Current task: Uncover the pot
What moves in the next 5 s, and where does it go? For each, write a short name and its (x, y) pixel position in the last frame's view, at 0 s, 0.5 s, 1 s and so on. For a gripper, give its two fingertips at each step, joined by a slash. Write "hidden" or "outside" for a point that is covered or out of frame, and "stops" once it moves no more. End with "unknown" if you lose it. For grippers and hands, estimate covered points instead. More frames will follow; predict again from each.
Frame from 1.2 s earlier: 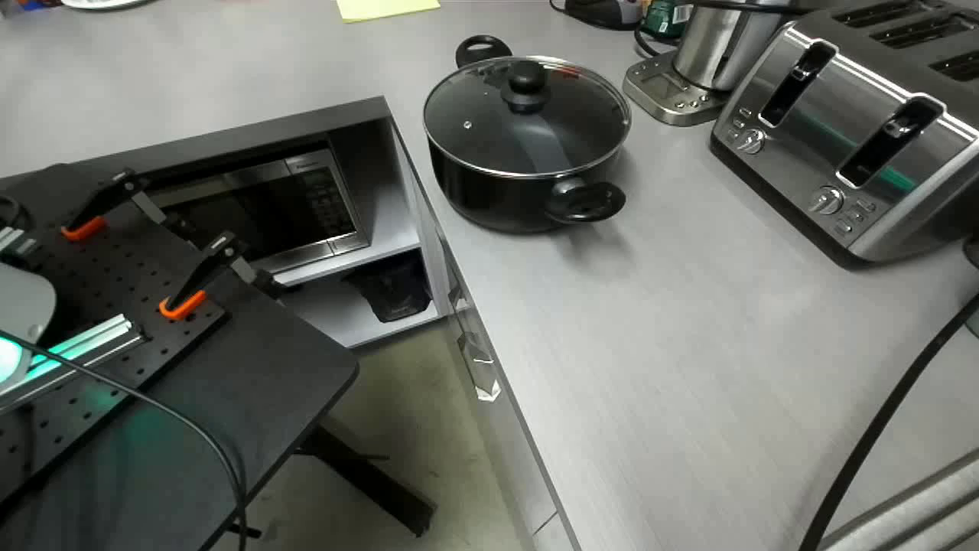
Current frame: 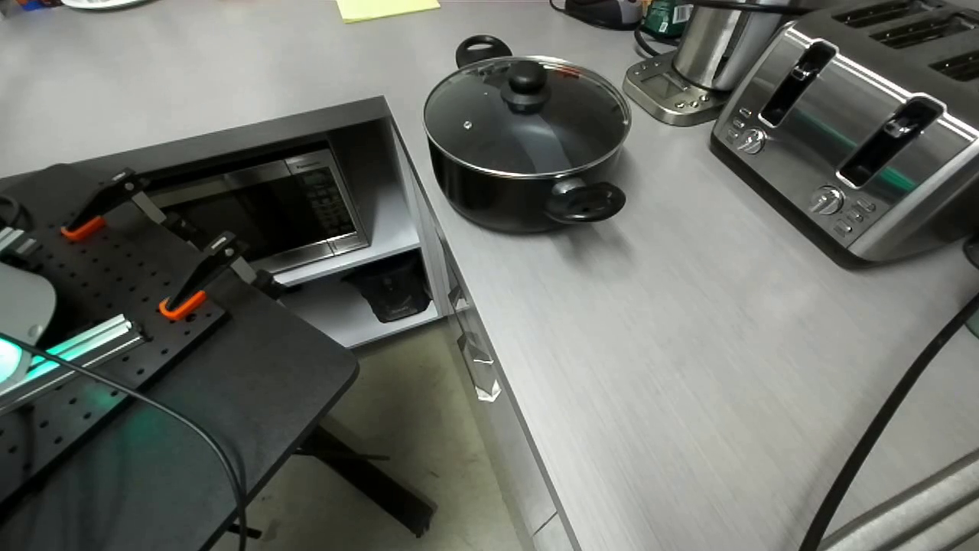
glass lid with black knob: (526, 116) (526, 116) (526, 116) (526, 116) (526, 116) (526, 116) (526, 116) (528, 115) (529, 93) (490, 41) (442, 0)
black robot gripper: outside outside outside (438, 51)/(441, 16) (472, 78)/(471, 41) (494, 86)/(491, 51) (516, 94)/(511, 62) (529, 96)/(524, 70) (528, 71)/(522, 52) (525, 49)/(519, 32) outside

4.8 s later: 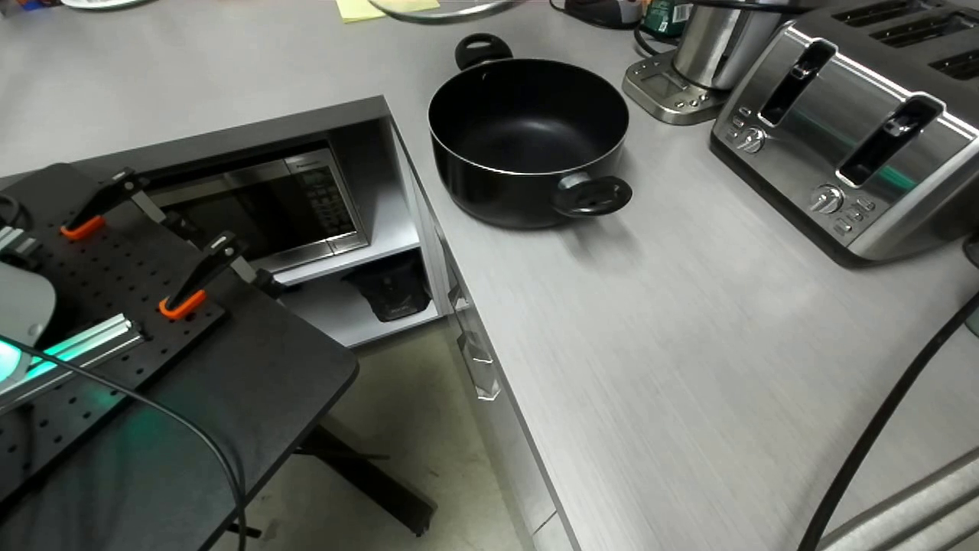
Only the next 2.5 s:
glass lid with black knob: (442, 0) hidden hidden (403, 23) (415, 48) (421, 60)
black robot gripper: outside outside outside (416, 14)/(393, 11) (428, 32)/(404, 30) (432, 44)/(408, 42)

